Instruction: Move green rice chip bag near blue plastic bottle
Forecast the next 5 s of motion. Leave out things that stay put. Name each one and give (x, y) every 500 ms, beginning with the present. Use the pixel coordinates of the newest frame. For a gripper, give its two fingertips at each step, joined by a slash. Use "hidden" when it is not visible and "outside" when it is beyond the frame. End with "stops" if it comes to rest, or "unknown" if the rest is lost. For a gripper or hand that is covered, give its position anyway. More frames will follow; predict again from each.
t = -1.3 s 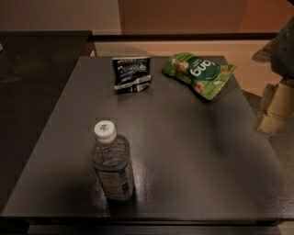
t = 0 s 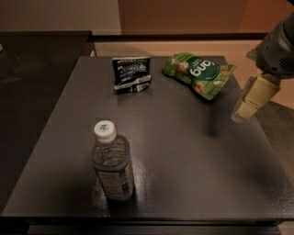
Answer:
green rice chip bag: (200, 74) (200, 74) (200, 74) (200, 74) (200, 74) (200, 74) (200, 74) (199, 73) (201, 72) (206, 72) (207, 80)
robot gripper with beige fingers: (237, 119)/(249, 55) (225, 107)/(241, 54) (213, 96)/(233, 53) (207, 88)/(229, 53) (200, 83)/(224, 53) (194, 81)/(218, 54) (192, 81)/(212, 59) (192, 79)/(205, 64) (197, 76)/(207, 65) (203, 74)/(212, 63) (204, 81)/(212, 71)

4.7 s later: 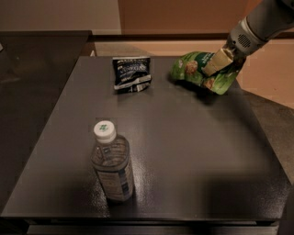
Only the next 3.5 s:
green rice chip bag: (208, 72) (207, 84) (206, 96) (202, 109) (191, 123) (181, 132) (176, 140) (186, 160)
robot gripper with beige fingers: (205, 73)/(214, 63) (204, 85)/(212, 75) (202, 97)/(210, 86) (198, 110)/(205, 98) (187, 123)/(195, 111) (178, 131)/(187, 118) (172, 139)/(181, 125) (164, 159)/(191, 114)

